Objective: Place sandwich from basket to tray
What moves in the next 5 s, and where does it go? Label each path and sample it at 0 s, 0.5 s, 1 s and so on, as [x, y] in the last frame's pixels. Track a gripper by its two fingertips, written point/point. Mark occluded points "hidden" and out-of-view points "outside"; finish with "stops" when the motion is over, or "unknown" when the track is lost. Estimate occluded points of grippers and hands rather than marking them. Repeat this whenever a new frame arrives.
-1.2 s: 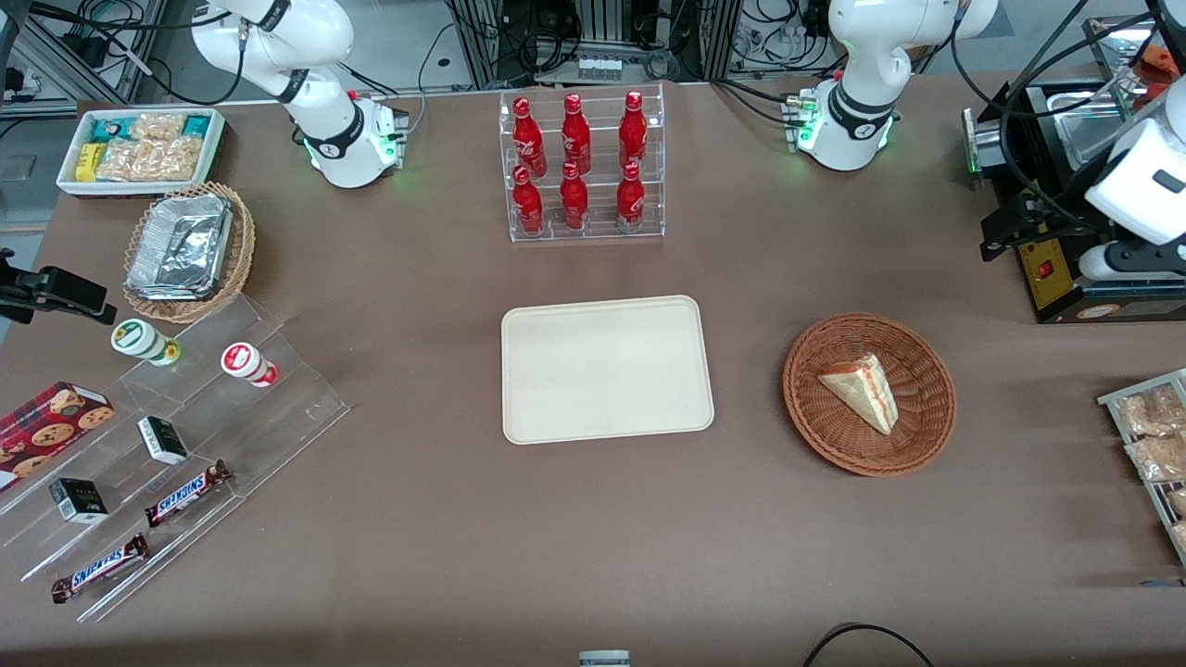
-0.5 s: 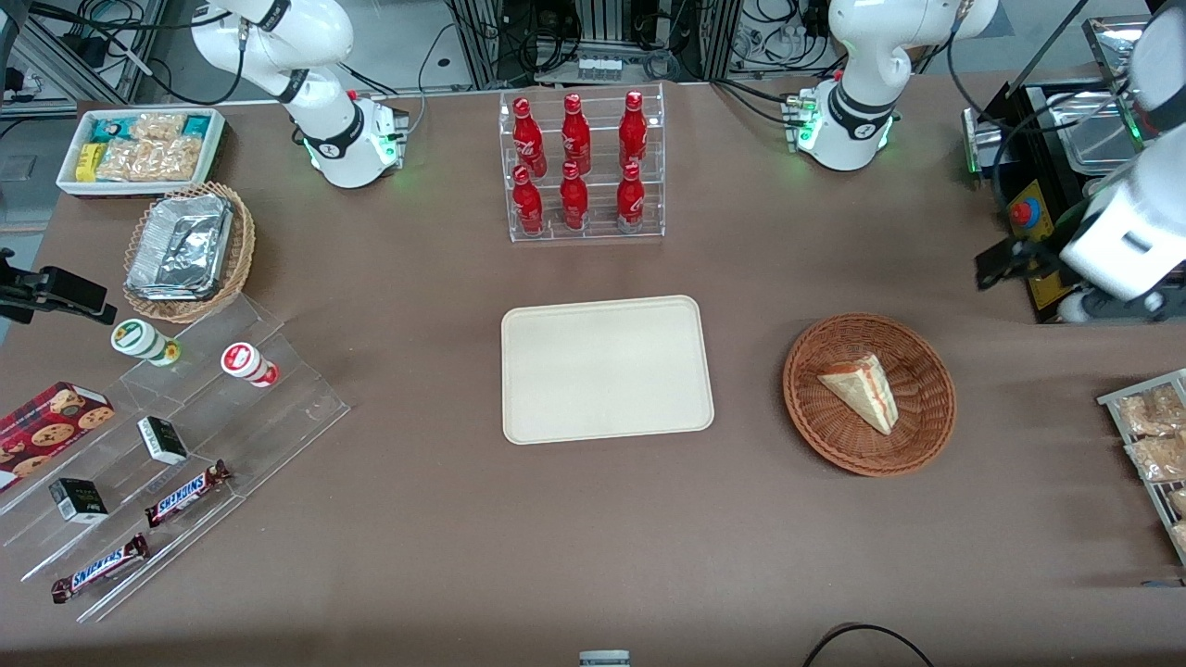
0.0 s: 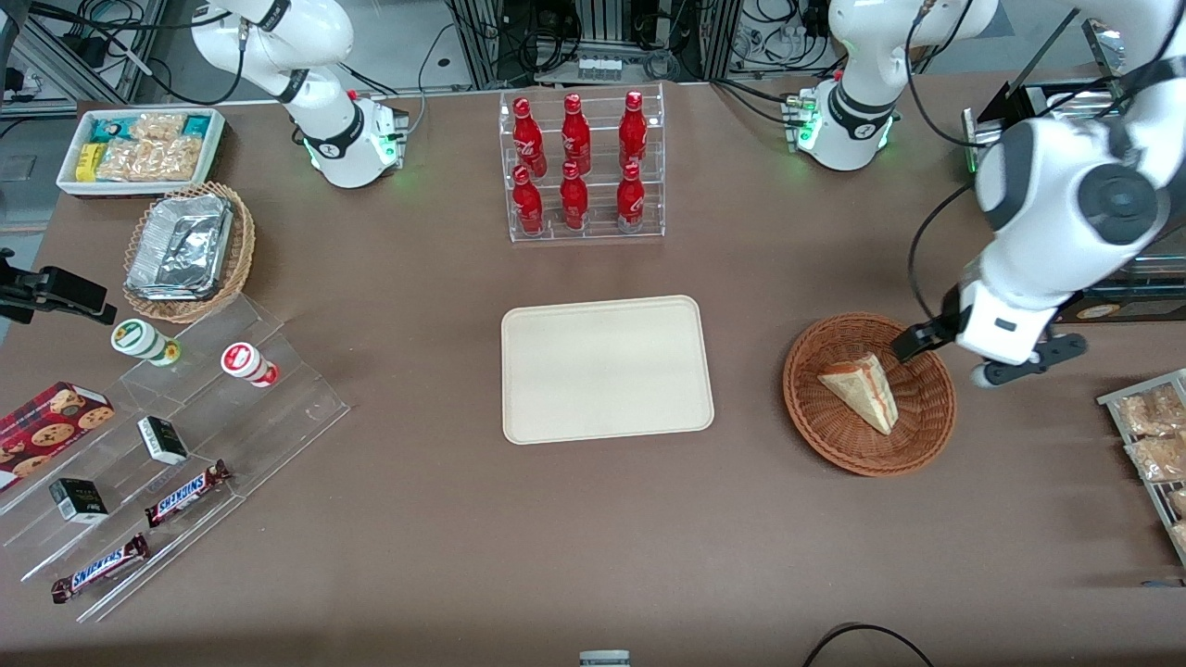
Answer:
triangular sandwich: [862, 391] [862, 391] [862, 391] [862, 394] [874, 390] [806, 373] [689, 363] [622, 359] [606, 358] stops
gripper: [903, 356]/[957, 335] [871, 371]/[912, 345] [855, 379]/[892, 353] [852, 381]/[876, 363] [875, 377]/[884, 371] [810, 349]/[820, 346] [674, 326]/[683, 325] [607, 332]/[616, 331] [600, 338]/[608, 338] [583, 341]/[617, 339] [624, 337]/[679, 316]

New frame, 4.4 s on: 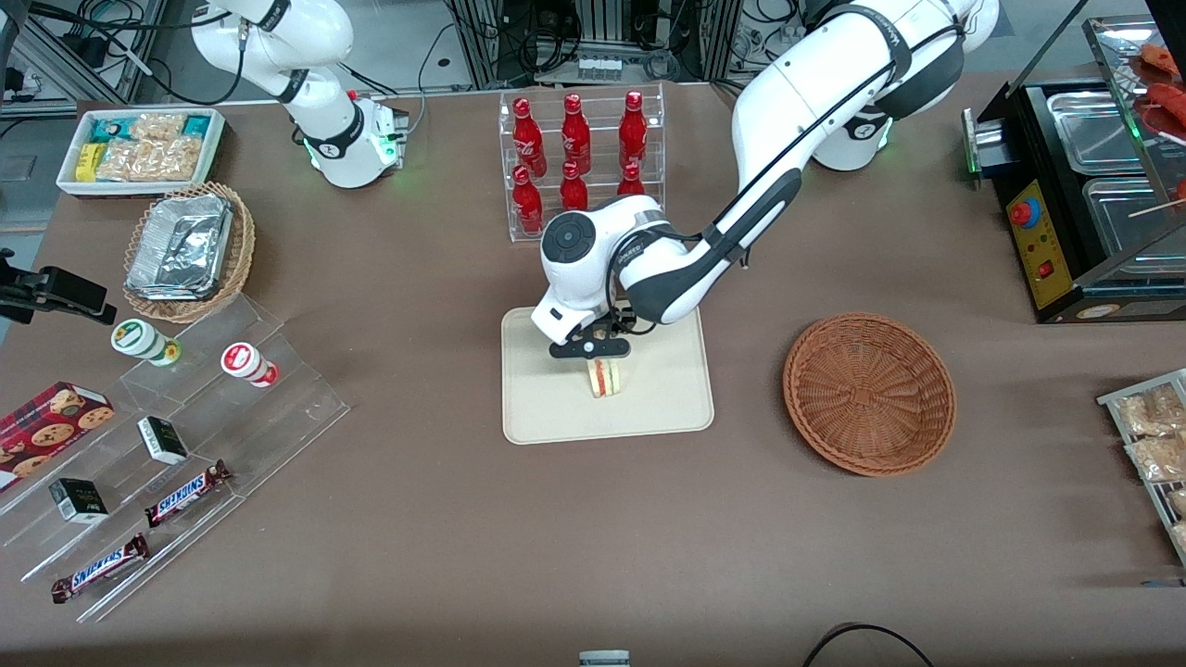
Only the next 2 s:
gripper: [590, 338]/[613, 337] [601, 340]/[654, 325] [718, 324]/[780, 299] [825, 282]/[896, 267] [935, 251]/[1011, 248]

